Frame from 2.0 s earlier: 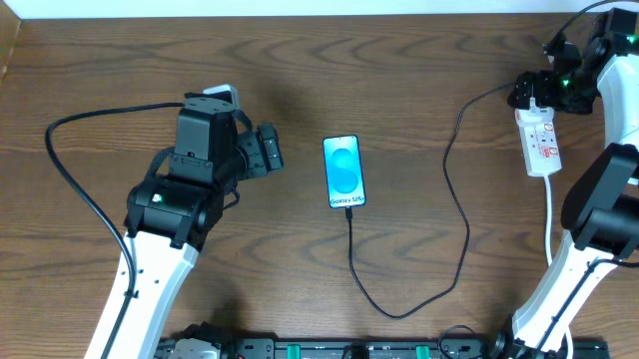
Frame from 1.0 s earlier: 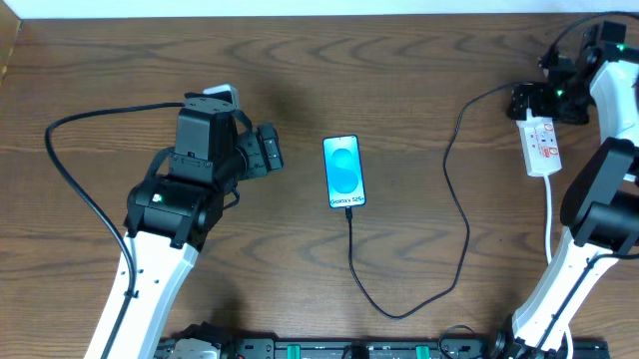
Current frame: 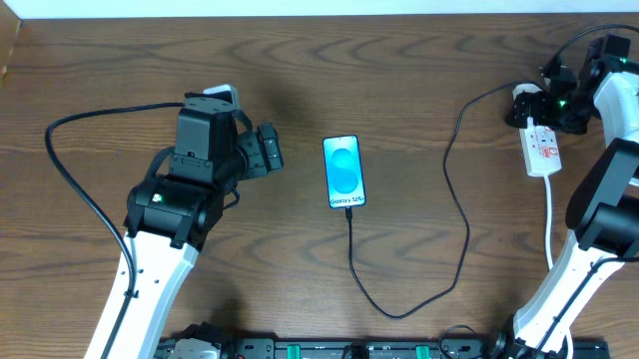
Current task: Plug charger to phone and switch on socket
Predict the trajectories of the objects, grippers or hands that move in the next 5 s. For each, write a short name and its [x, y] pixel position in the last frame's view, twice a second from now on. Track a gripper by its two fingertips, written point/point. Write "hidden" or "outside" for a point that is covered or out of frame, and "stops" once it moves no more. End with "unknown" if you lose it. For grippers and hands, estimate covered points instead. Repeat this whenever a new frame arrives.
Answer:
robot's left gripper: [226, 142]/[276, 134] [226, 142]/[276, 134] [226, 142]/[276, 134] [226, 142]/[276, 134] [226, 142]/[276, 134] [226, 142]/[276, 134] [226, 142]/[276, 134] [215, 155]/[266, 146] [176, 174]/[224, 161] [164, 203]/[207, 189] [168, 209]/[215, 199]
robot's right gripper: [505, 122]/[545, 127] [503, 123]/[543, 128] [503, 125]/[542, 131] [510, 122]/[553, 134] [539, 92]/[592, 105] [550, 80]/[606, 93] stops

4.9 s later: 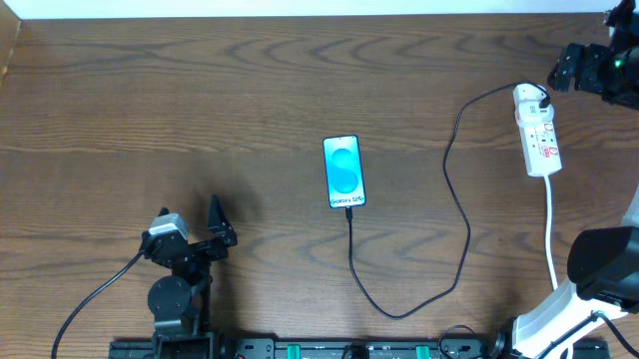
robot's right gripper: [550, 80]/[607, 93] [550, 80]/[607, 93] [550, 80]/[607, 93] [550, 80]/[607, 93] [550, 80]/[607, 93] [557, 74]/[615, 86] [545, 69]/[603, 75] [498, 176]/[550, 178] [487, 203]/[540, 204] [490, 203]/[544, 203] [487, 200]/[544, 197]

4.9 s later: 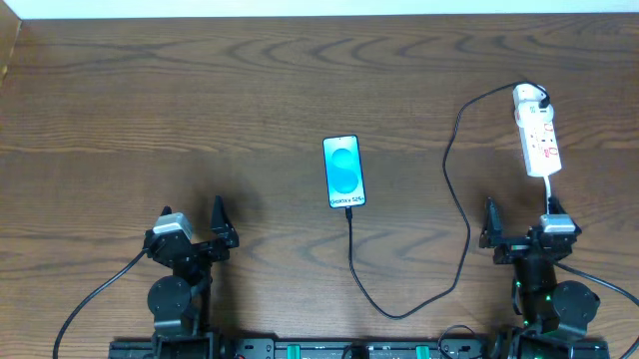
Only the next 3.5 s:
robot's right gripper: [490, 200]/[547, 198] [471, 203]/[527, 195] [466, 205]/[523, 194] [472, 202]/[528, 196] [477, 200]/[533, 198] stops

